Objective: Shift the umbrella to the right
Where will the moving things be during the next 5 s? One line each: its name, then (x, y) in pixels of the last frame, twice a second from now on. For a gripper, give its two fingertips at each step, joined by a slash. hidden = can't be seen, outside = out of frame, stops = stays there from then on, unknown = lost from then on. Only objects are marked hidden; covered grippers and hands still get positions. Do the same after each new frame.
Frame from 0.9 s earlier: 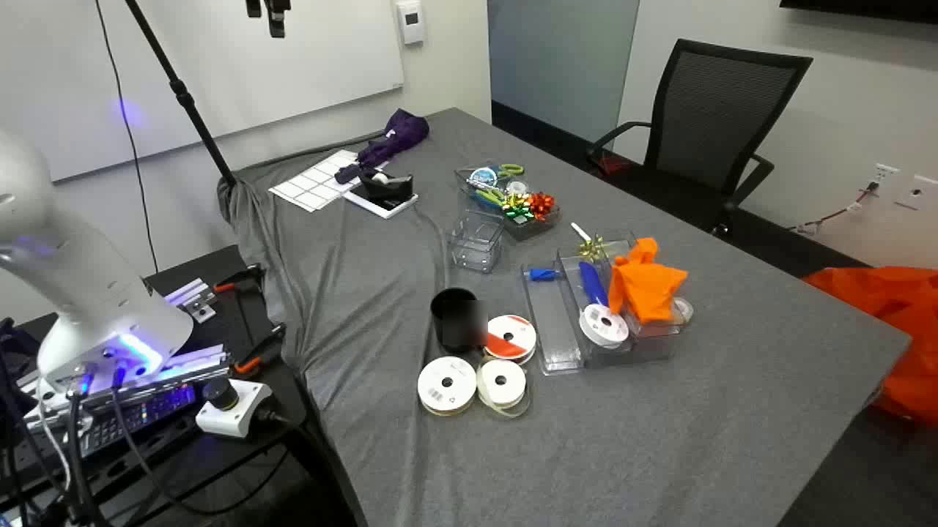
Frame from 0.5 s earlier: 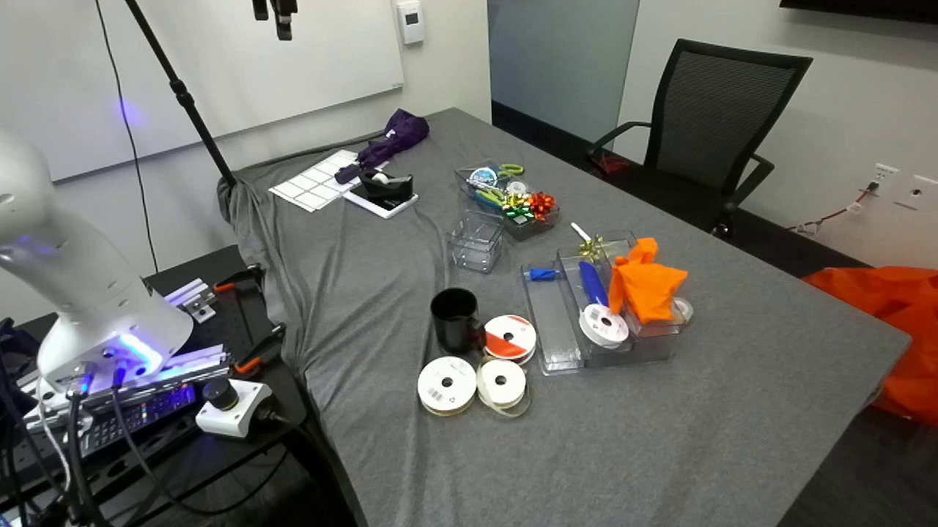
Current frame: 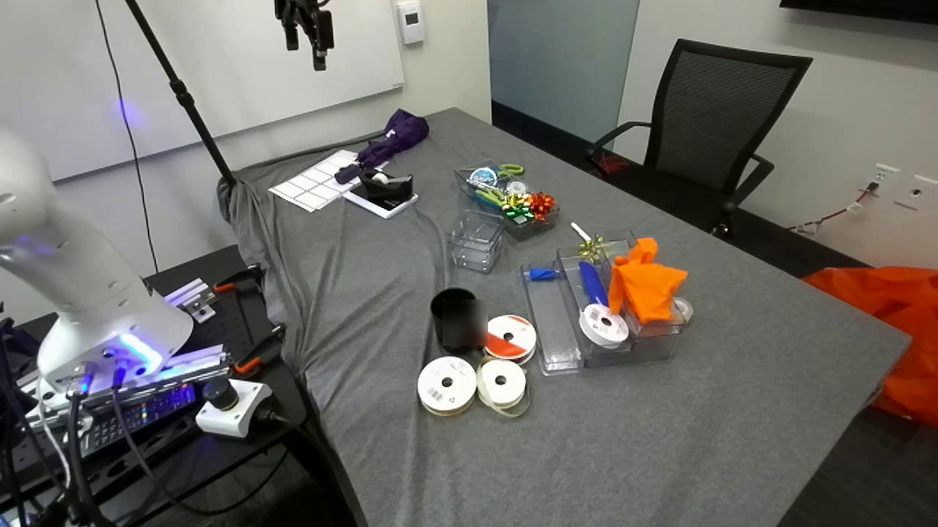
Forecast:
gripper: (321, 67)/(296, 50) (346, 107)/(317, 91) (348, 113)/(318, 97) (341, 118)/(310, 108) (349, 139)/(319, 131) (356, 156)/(330, 145) (358, 168)/(334, 158) (354, 172)/(330, 163) (360, 176)/(344, 170) (360, 183)/(345, 177) (358, 181)/(349, 177)

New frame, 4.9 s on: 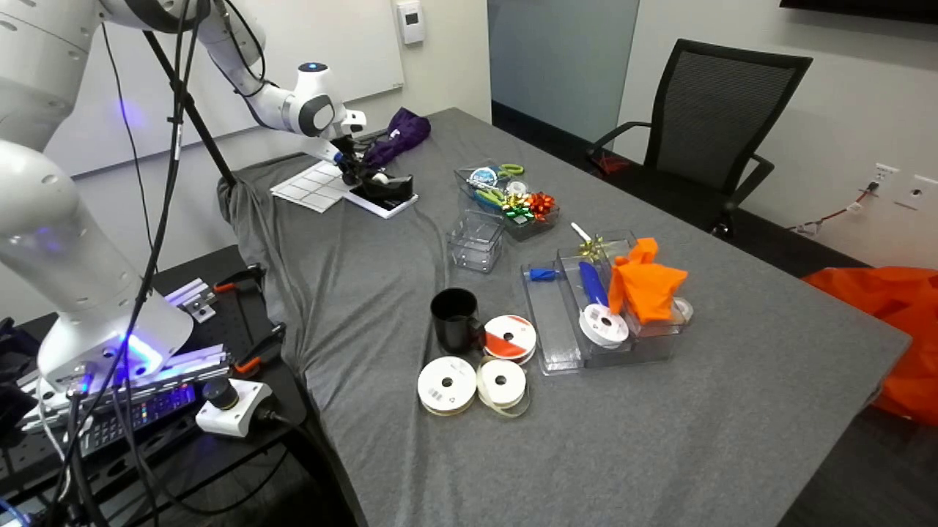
purple folded umbrella: (390, 143) (383, 141) (365, 132) (376, 113) (412, 106) (441, 111) (455, 121) (460, 127) (464, 134) (468, 141) (472, 145)
gripper: (358, 181)/(349, 177) (352, 178)/(342, 174) (332, 154)/(322, 150) (345, 113)/(334, 108) (385, 97)/(373, 93) (416, 107)/(404, 103) (436, 112)/(425, 108) (442, 125)/(431, 122) (434, 148)/(423, 144) (427, 160)/(418, 156) (431, 163)/(421, 158)

